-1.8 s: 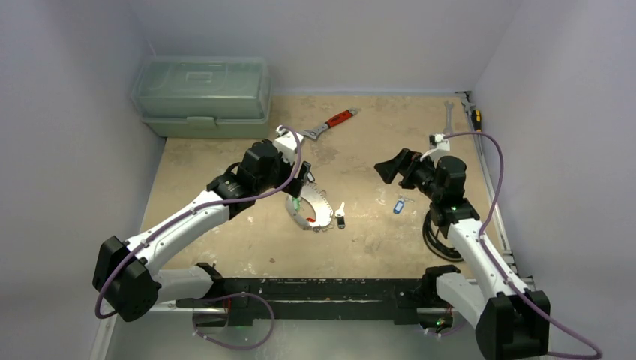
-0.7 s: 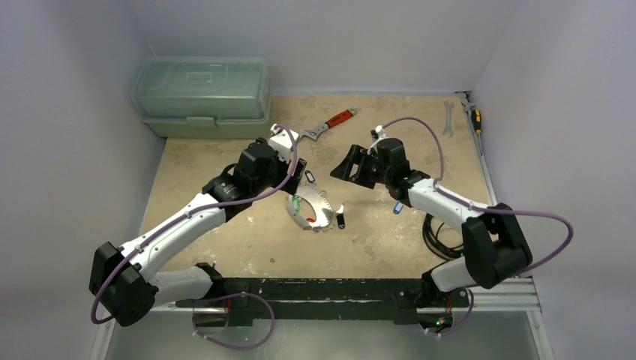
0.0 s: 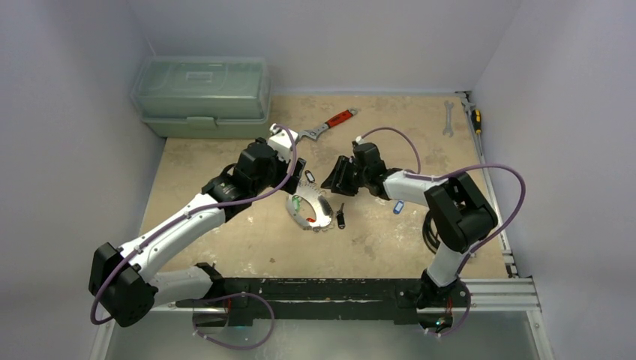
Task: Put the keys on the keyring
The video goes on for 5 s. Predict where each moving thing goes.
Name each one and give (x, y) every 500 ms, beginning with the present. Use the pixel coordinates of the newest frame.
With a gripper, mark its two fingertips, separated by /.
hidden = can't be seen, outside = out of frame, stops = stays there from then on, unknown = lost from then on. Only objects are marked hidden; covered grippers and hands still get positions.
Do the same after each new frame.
large metal keyring with tagged keys: (310, 207) (310, 207) (310, 207) (310, 206) (311, 203) (316, 200) (317, 208) (319, 221) (339, 222) (352, 221) (354, 220)
robot's left gripper: (273, 161)/(299, 175) (273, 161)/(299, 175) (273, 161)/(299, 175) (273, 161)/(299, 175) (273, 161)/(299, 175) (278, 158)/(300, 173) (286, 162)/(305, 178) (301, 181)/(308, 197) stops
robot's right gripper: (322, 186)/(331, 189) (322, 191)/(327, 193) (321, 191)/(324, 192) (322, 192)/(322, 192) (324, 183)/(324, 183) (322, 180)/(322, 180) (320, 186)/(320, 186) (321, 186)/(321, 186) (321, 193)/(334, 184) (351, 198)/(371, 199) (376, 216)/(386, 221)

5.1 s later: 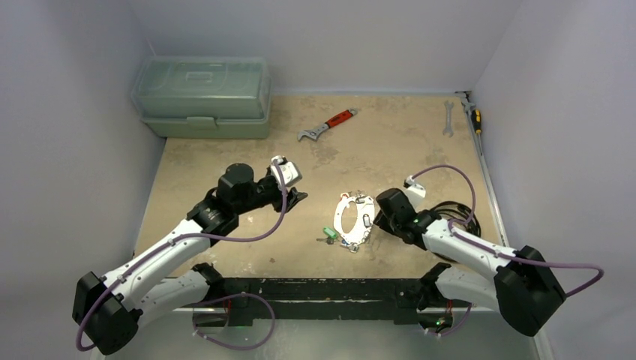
large metal keyring with tagged keys: (354, 220) (354, 220) (354, 220) (354, 217) (353, 207) (345, 211) (337, 215) (331, 218) (322, 221) stops
robot's left gripper: (298, 179)/(307, 194) (299, 181)/(307, 195) (300, 182)/(308, 195) (301, 182)/(307, 194) (302, 183)/(308, 196) (309, 186)/(313, 202) (315, 194)/(316, 206) (319, 200)/(319, 208) stops
robot's right gripper: (377, 217)/(386, 222) (375, 215)/(380, 219) (376, 220)/(377, 221) (375, 210)/(375, 210) (362, 192)/(362, 192) (347, 189)/(347, 189) (335, 197)/(335, 197) (329, 196)/(329, 196) (320, 200)/(320, 200) stops

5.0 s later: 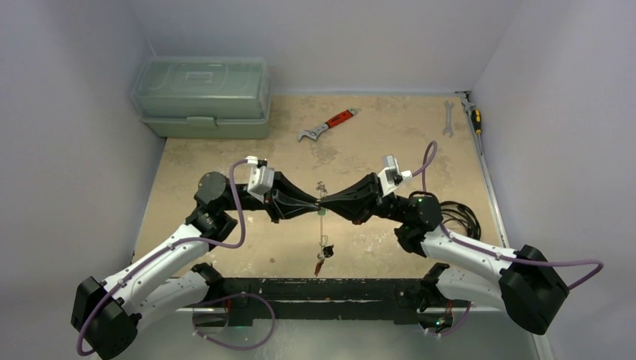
large metal keyring with tagged keys: (322, 219) (323, 217) (317, 213) (316, 213) (305, 214) (295, 218) (303, 230) stops
robot's left gripper: (320, 201)/(320, 206) (320, 201)/(320, 203) (318, 199)/(318, 201) (316, 198)/(316, 200) (297, 195)/(298, 196) (292, 211)/(293, 213) (299, 223)/(300, 224) stops
robot's right gripper: (320, 201)/(320, 201) (318, 200)/(318, 200) (320, 202)/(324, 187) (322, 213)/(332, 182) (320, 213)/(327, 191) (317, 227)/(318, 206) (312, 225)/(312, 215) (309, 229)/(308, 219) stops

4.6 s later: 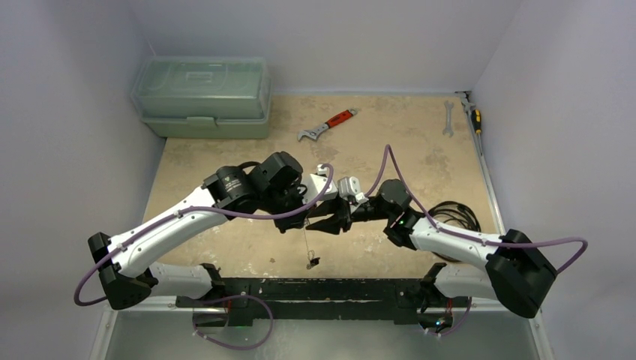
large metal keyring with tagged keys: (306, 233) (306, 232) (306, 232) (308, 231) (312, 228) (317, 223) (323, 217) (330, 215) (337, 212) (343, 210) (343, 211)
robot's left gripper: (302, 225)/(303, 226) (302, 223)/(302, 224) (302, 223)/(303, 224) (302, 219)/(304, 225) (298, 191)/(308, 216) (304, 193)/(311, 217) (313, 194)/(317, 209) (322, 192)/(324, 205) (332, 190)/(333, 199) (338, 194)/(339, 196) (339, 194)/(339, 196)
robot's right gripper: (305, 227)/(304, 217) (305, 226)/(304, 218) (304, 222)/(304, 221) (305, 222)/(305, 222) (312, 218)/(312, 218) (317, 207)/(317, 207) (327, 202)/(327, 202) (335, 194)/(335, 194) (339, 193)/(339, 193) stops

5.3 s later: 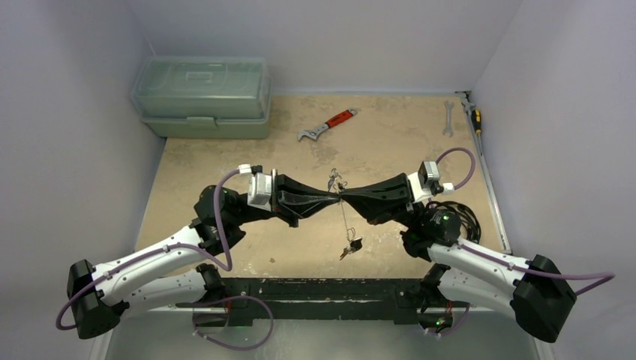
large metal keyring with tagged keys: (343, 211) (337, 209) (333, 208) (330, 219) (300, 242) (283, 250) (282, 250) (282, 250) (283, 250) (283, 250) (292, 250)
robot's left gripper: (339, 194)/(339, 196) (336, 192)/(336, 193) (333, 189)/(333, 190) (329, 190)/(330, 192) (326, 185)/(327, 186) (267, 158)/(298, 176) (216, 160)/(249, 163) (203, 160)/(238, 159) stops
robot's right gripper: (342, 193)/(342, 193) (342, 198)/(341, 191) (353, 209)/(352, 183) (337, 189)/(344, 167) (331, 188)/(331, 188) (318, 212)/(325, 200) (289, 240)/(291, 225) (266, 242)/(264, 231) (262, 242)/(260, 235) (261, 239)/(261, 239) (273, 231)/(273, 231)

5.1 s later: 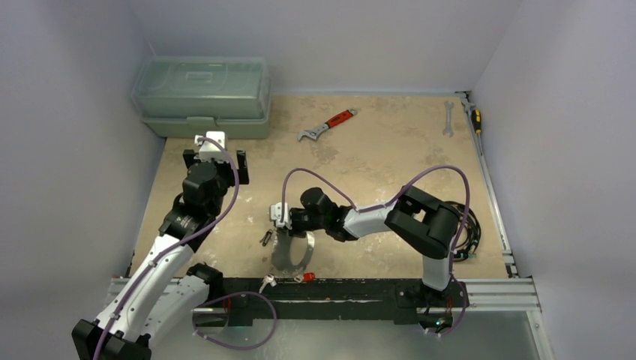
large metal keyring with tagged keys: (293, 250) (296, 246) (296, 246) (296, 246) (296, 246) (293, 248) (306, 234) (312, 223) (320, 213) stops
robot's left gripper: (208, 159)/(242, 159) (210, 160)/(244, 161) (211, 160)/(244, 162) (211, 160)/(244, 161) (211, 160)/(244, 162) (214, 157)/(247, 160) (255, 151)/(277, 171) (279, 177)/(281, 196) (298, 189)/(297, 206) (309, 187)/(309, 199) (315, 188)/(314, 199)
robot's right gripper: (276, 230)/(276, 230) (282, 227)/(284, 215) (286, 232)/(287, 220) (279, 238)/(279, 230) (277, 237)/(277, 237) (280, 236)/(280, 236) (296, 223)/(296, 223) (312, 215)/(312, 215) (317, 194)/(317, 194) stops

